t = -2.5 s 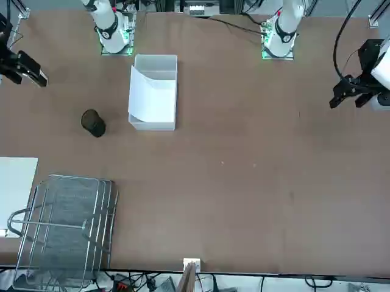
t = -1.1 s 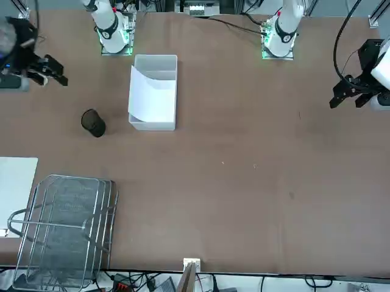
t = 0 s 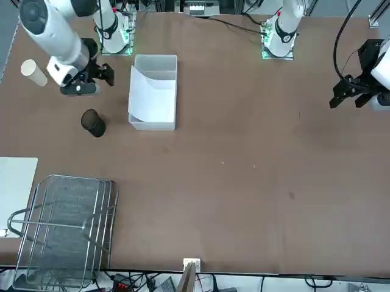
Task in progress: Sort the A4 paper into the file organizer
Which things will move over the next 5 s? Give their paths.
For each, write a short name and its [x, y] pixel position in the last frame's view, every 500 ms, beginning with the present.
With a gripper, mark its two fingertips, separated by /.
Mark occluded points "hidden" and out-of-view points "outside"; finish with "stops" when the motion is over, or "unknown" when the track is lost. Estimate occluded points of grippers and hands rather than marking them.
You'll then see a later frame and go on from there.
left gripper: [112, 85]/[93, 85] [129, 89]/[113, 89] [132, 89]/[121, 89] [134, 90]/[124, 90] [137, 92]/[127, 91] [138, 93]/[129, 92] [138, 93]/[129, 92] [137, 92]/[130, 92] stops

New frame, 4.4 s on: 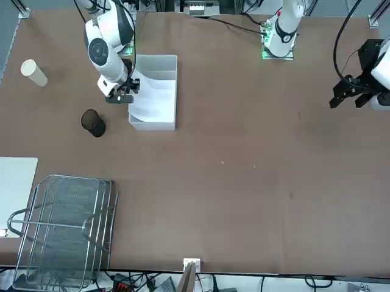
white A4 paper sheet: [152, 99] [152, 99] [152, 100] [152, 100] [152, 100] [134, 101] [115, 102] [99, 113] [72, 121] [52, 129] [37, 138]
left gripper: [136, 92]/[131, 92] [136, 92]/[132, 92] [135, 92]/[133, 92] [135, 91]/[133, 91] [133, 91]/[132, 91] [117, 92]/[115, 92] [100, 93]/[99, 93] [82, 95]/[80, 96] [59, 102]/[57, 104] [42, 109]/[40, 111] [24, 119]/[21, 121]

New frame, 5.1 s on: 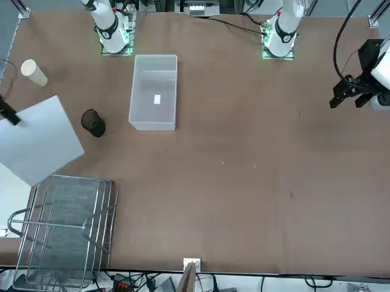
white A4 paper sheet: [34, 140] [26, 159] [34, 179] [38, 180] [35, 183] [34, 185] [38, 185] [41, 184] [45, 182] [48, 179] [51, 176]
left gripper: [19, 122]/[16, 124] outside [1, 158]/[0, 160] [6, 164]/[4, 165] [5, 168]/[3, 170] [8, 169]/[5, 171] [15, 166]/[13, 168] [21, 161]/[19, 162] [26, 154]/[24, 156] [31, 148]/[29, 150] [32, 146]/[30, 148]

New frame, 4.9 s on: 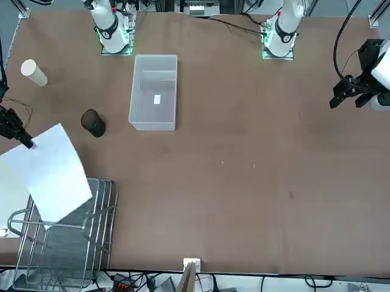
white A4 paper sheet: [51, 175] [52, 177] [53, 183] [54, 190] [59, 195] [64, 202] [65, 207] [63, 208] [64, 211] [63, 214] [62, 216]
left gripper: [32, 146]/[30, 148] [32, 147]/[30, 149] [33, 153]/[30, 155] [33, 159]/[30, 161] [40, 167]/[37, 169] [48, 172]/[46, 173] [54, 172]/[52, 173] [52, 172]/[50, 173] [56, 175]/[53, 176] stops

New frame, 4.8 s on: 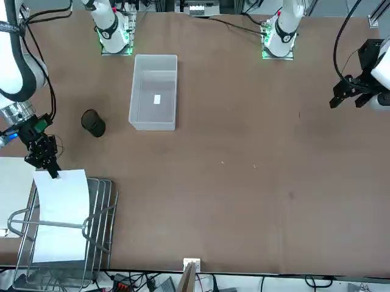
white A4 paper sheet: [62, 215] [62, 217] [63, 218] [63, 220] stops
left gripper: [57, 176]/[54, 178] [58, 178]/[56, 179] [60, 179]/[57, 180] [61, 181]/[58, 182] [62, 182]/[60, 184] [68, 178]/[60, 186] [64, 171]/[51, 188] [59, 165]/[48, 181] [50, 147]/[46, 161] [37, 135]/[35, 138] [34, 121]/[15, 116]

